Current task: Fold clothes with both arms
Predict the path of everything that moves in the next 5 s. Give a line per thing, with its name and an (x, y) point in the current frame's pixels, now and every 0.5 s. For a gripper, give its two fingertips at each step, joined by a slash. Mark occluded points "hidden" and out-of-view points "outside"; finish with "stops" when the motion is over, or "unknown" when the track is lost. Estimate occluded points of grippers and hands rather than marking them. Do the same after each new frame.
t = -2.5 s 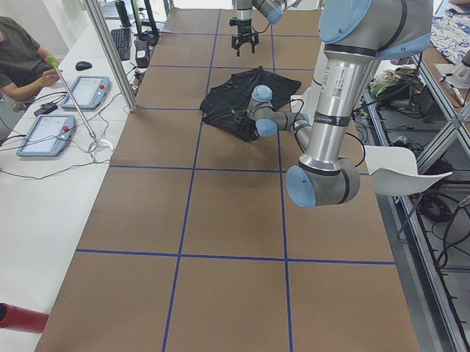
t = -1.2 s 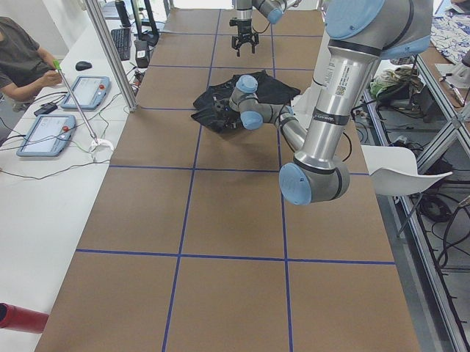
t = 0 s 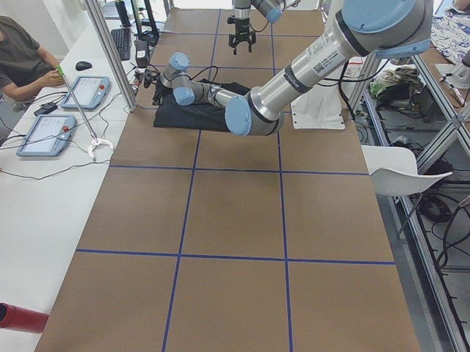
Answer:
robot's left gripper: (155, 104)/(155, 100) (168, 112)/(169, 96) (189, 131)/(190, 113) (199, 139)/(200, 121) (201, 143)/(202, 124) (201, 143)/(202, 125) (201, 143)/(202, 125) (201, 143)/(202, 124) (201, 142)/(202, 123) stops
robot's right gripper: (236, 55)/(250, 52) (223, 64)/(235, 62) (211, 80)/(220, 74) (213, 95)/(215, 86) (215, 101)/(213, 93) (213, 103)/(211, 95) (214, 102)/(212, 96) (212, 99)/(212, 99) (213, 92)/(213, 92) (221, 89)/(221, 89) (217, 87)/(216, 81)

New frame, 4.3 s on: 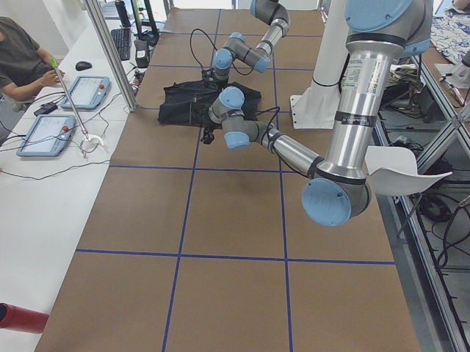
robot's right gripper: (220, 91)/(220, 91) (218, 86)/(218, 86) (217, 88)/(216, 77) (234, 91)/(232, 78) (247, 92)/(248, 81) (248, 96)/(250, 87) (249, 93)/(249, 93) (251, 88)/(251, 87) (254, 84)/(254, 84) (253, 86)/(256, 81) (244, 84)/(254, 78)

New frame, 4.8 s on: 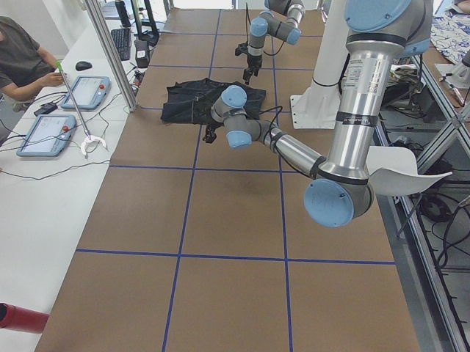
robot's left gripper: (205, 139)/(205, 120) (206, 137)/(206, 118) (207, 134)/(207, 115) (208, 129)/(208, 110) stops
robot's right gripper: (248, 84)/(256, 77) (240, 83)/(252, 80) (239, 83)/(250, 79) (239, 84)/(251, 80) (230, 85)/(238, 78) (205, 86)/(210, 76) (175, 83)/(181, 74) (164, 84)/(169, 77) (168, 88)/(171, 82) (170, 89)/(173, 84) (172, 88)/(172, 87)

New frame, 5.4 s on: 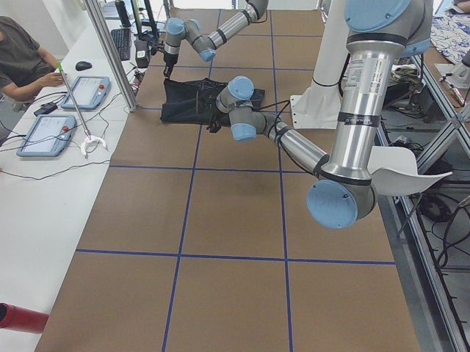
robot's left gripper: (208, 128)/(209, 109) (209, 128)/(209, 109) (209, 128)/(209, 109) (209, 129)/(209, 109) (209, 128)/(209, 109) (211, 122)/(212, 103) (213, 120)/(214, 101) (212, 121)/(213, 103) (214, 118)/(214, 99) (215, 114)/(216, 95) (217, 113)/(218, 93)
robot's right gripper: (169, 82)/(169, 82) (170, 79)/(170, 79) (172, 78)/(172, 78) (171, 75)/(171, 72) (169, 77)/(171, 69) (175, 80)/(182, 75) (192, 69)/(202, 66) (203, 75)/(212, 70) (210, 82)/(217, 74) (219, 82)/(222, 71) (222, 84)/(224, 73)

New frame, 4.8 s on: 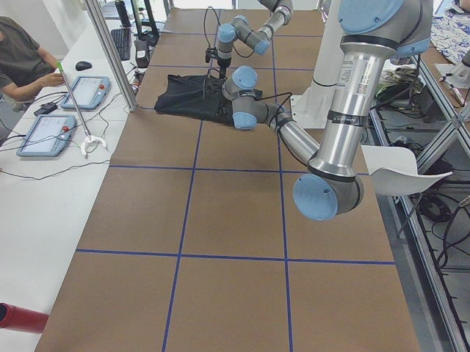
robot's left gripper: (217, 113)/(217, 94) (218, 111)/(219, 92) (219, 111)/(219, 91) (219, 111)/(220, 91) (220, 111)/(221, 92) (220, 111)/(221, 92) (221, 111)/(221, 91) (221, 111)/(221, 91) (222, 110)/(222, 90) (221, 103)/(221, 84) (220, 105)/(220, 87)
robot's right gripper: (222, 84)/(224, 73) (222, 84)/(223, 73) (216, 82)/(217, 70) (207, 78)/(207, 66) (195, 72)/(196, 61) (186, 80)/(188, 68) (188, 80)/(190, 69) (191, 71)/(192, 60) (199, 64)/(203, 54) (215, 66)/(225, 60) (228, 76)/(243, 75)

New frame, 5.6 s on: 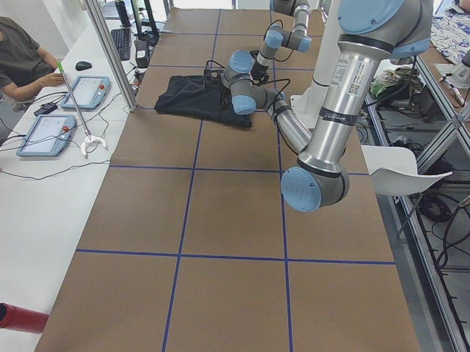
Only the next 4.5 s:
robot's right gripper: (244, 87)/(256, 88) (250, 90)/(261, 89) (244, 87)/(255, 86) (245, 90)/(256, 88) (247, 91)/(256, 89) (248, 91)/(256, 90) (247, 91)/(254, 90) (250, 90)/(251, 90) (252, 85)/(252, 85) (254, 77)/(255, 77)

